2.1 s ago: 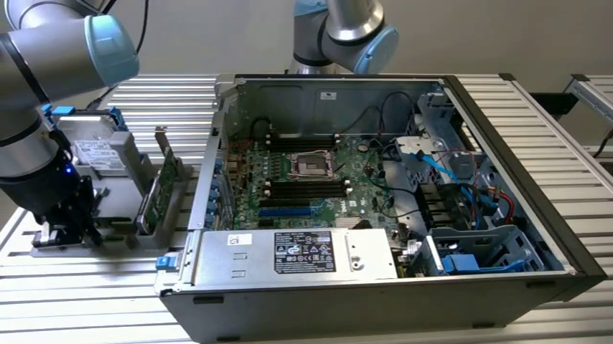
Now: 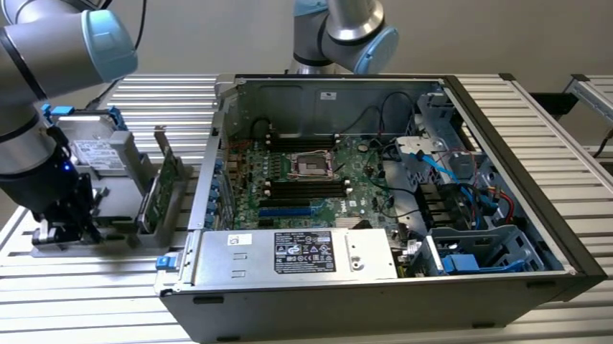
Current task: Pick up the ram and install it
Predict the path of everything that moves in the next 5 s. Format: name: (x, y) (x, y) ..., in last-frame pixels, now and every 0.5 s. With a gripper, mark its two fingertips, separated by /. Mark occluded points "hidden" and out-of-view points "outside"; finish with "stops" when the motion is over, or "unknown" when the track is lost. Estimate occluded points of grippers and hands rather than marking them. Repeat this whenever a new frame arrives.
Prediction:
green RAM stick: (84, 237) (82, 235) (79, 233) (76, 231) (74, 228) (78, 224) (81, 220) (84, 215) (91, 205) (97, 195) (104, 186)
gripper: (91, 238)/(90, 240) (90, 235)/(89, 237) (89, 231)/(88, 233) (87, 227)/(87, 229) (85, 222)/(85, 224) (85, 217)/(84, 219) (90, 211)/(90, 214) (94, 205)/(93, 208) (97, 199)/(96, 201) (108, 191)/(107, 193) (116, 183)/(115, 185)

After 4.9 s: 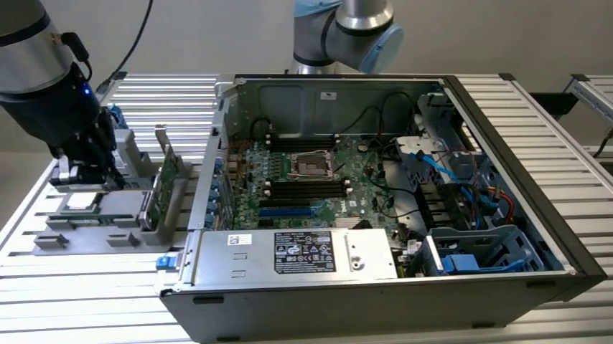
green RAM stick: (102, 187) (109, 179) (116, 171) (125, 162) (135, 153) (146, 144) (159, 137) (173, 131) (197, 130) (217, 129) (230, 129)
gripper: (114, 184)/(114, 186) (121, 176)/(121, 179) (128, 168)/(128, 171) (137, 160)/(136, 162) (147, 151)/(146, 154) (161, 143)/(161, 145) (176, 134)/(176, 136) (194, 130)/(194, 132) (212, 128)/(212, 131) (230, 128)/(230, 130) (241, 129)/(241, 131)

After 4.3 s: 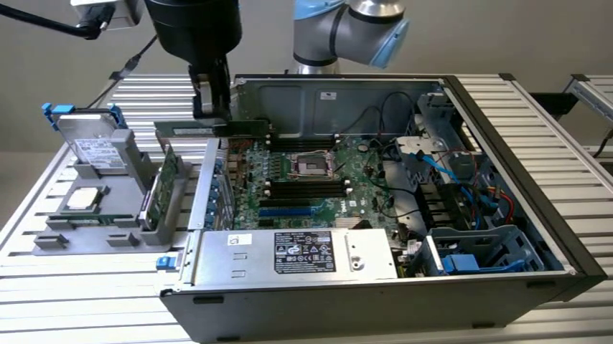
green RAM stick: (212, 129) (225, 129) (238, 130) (252, 130) (270, 130) (284, 129) (295, 127) (300, 123) (304, 118) (305, 113) (306, 111)
gripper: (223, 128)/(223, 130) (237, 128)/(237, 130) (247, 130)/(247, 132) (264, 130)/(264, 132) (281, 130)/(282, 132) (296, 131)/(296, 133) (305, 128)/(305, 130) (311, 123)/(311, 125) (314, 117)/(314, 118) (314, 112)/(314, 113) (315, 110)/(316, 111)

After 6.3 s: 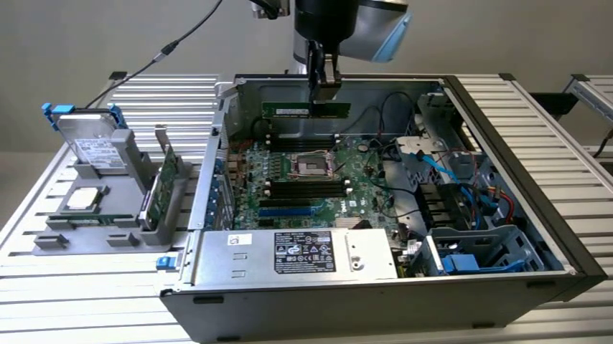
green RAM stick: (306, 111) (306, 113) (306, 116) (305, 124) (305, 131) (306, 136) (307, 141) (307, 145) (308, 149) (309, 153) (309, 156)
gripper: (315, 110)/(316, 111) (315, 111)/(315, 113) (314, 116)/(315, 118) (314, 124)/(315, 125) (315, 132)/(315, 134) (316, 137)/(316, 138) (317, 141)/(317, 143) (318, 145)/(318, 147) (318, 149)/(318, 151) (318, 153)/(318, 155) (318, 157)/(318, 159)

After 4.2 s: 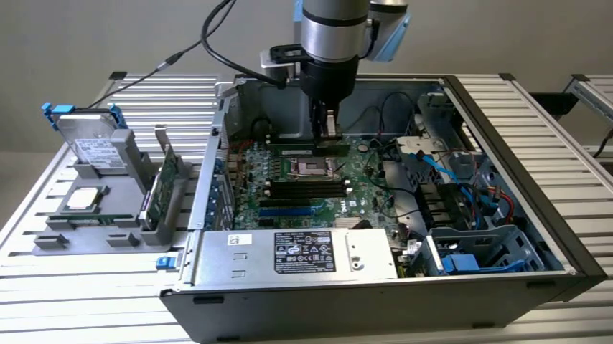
green RAM stick: (308, 151) (309, 154) (309, 158) (309, 161) (309, 165) (310, 168) (310, 172) (310, 174) (310, 177) stops
gripper: (318, 151)/(318, 152) (318, 155)/(318, 156) (318, 158)/(318, 160) (318, 161)/(318, 163) (318, 165)/(318, 166) (318, 168)/(318, 169) (318, 171)/(318, 173) (318, 174)/(318, 176) (318, 177)/(318, 178) stops

